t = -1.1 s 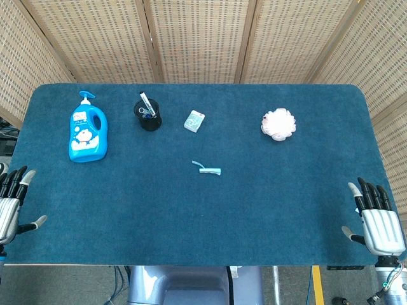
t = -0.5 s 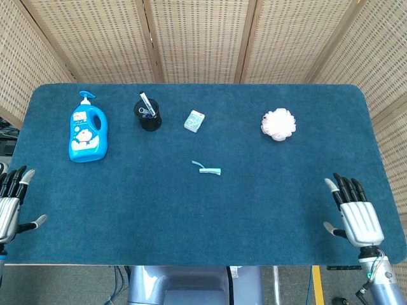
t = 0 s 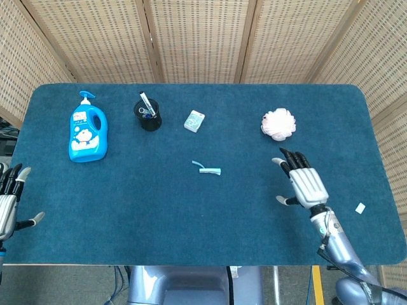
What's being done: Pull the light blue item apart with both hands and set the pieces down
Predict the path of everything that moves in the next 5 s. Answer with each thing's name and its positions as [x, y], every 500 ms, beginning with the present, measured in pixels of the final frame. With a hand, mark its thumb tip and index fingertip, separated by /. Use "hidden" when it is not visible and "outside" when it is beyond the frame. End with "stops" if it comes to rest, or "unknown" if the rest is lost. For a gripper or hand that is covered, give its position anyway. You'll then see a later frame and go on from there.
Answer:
light blue sticky note pad: [210, 171] [210, 171] [210, 171] [210, 171] [210, 171] [209, 172] [208, 170] [202, 175] [196, 179] stops
thin light blue paper strip: [199, 165] [199, 165] [199, 165] [199, 165] [199, 165] [200, 165] [196, 166] [189, 171] [183, 176] stops
left robot hand: [44, 213]/[30, 168] [43, 212]/[29, 166] [42, 210]/[28, 165] [40, 208]/[25, 165] [39, 208]/[25, 164] [41, 208]/[26, 164] [55, 201]/[48, 156] [91, 189]/[96, 154] [133, 179]/[145, 159] [160, 177]/[168, 164] [168, 177]/[174, 167]
right robot hand: [277, 197]/[273, 159] [239, 187]/[234, 161] [223, 180]/[220, 162] [216, 175]/[214, 163] [215, 175]/[214, 164] [215, 172]/[214, 166] [214, 171]/[213, 165] [209, 174]/[207, 169] [203, 178]/[201, 173] [201, 180]/[199, 175] [200, 181]/[197, 176]

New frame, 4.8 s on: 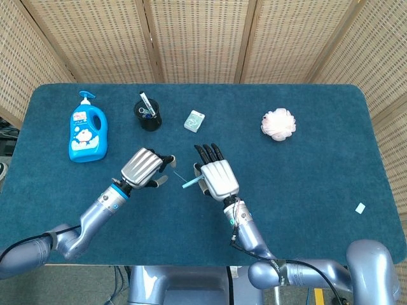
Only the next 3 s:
light blue sticky note pad: [194, 181] [193, 182] [193, 182] [196, 178] [205, 177] [207, 179] [216, 177]
thin light blue paper strip: [181, 177] [180, 178] [179, 178] [176, 175] [147, 169] [121, 168] [127, 171]
left robot hand: [167, 177]/[174, 166] [171, 176]/[174, 169] [173, 177]/[174, 174] [169, 176]/[169, 173] [138, 170]/[138, 167] [104, 171]/[109, 153] [86, 174]/[89, 132]
right robot hand: [200, 180]/[198, 175] [199, 182]/[197, 176] [199, 181]/[197, 176] [204, 179]/[202, 173] [212, 177]/[210, 172] [215, 178]/[211, 166] [224, 178]/[217, 137]

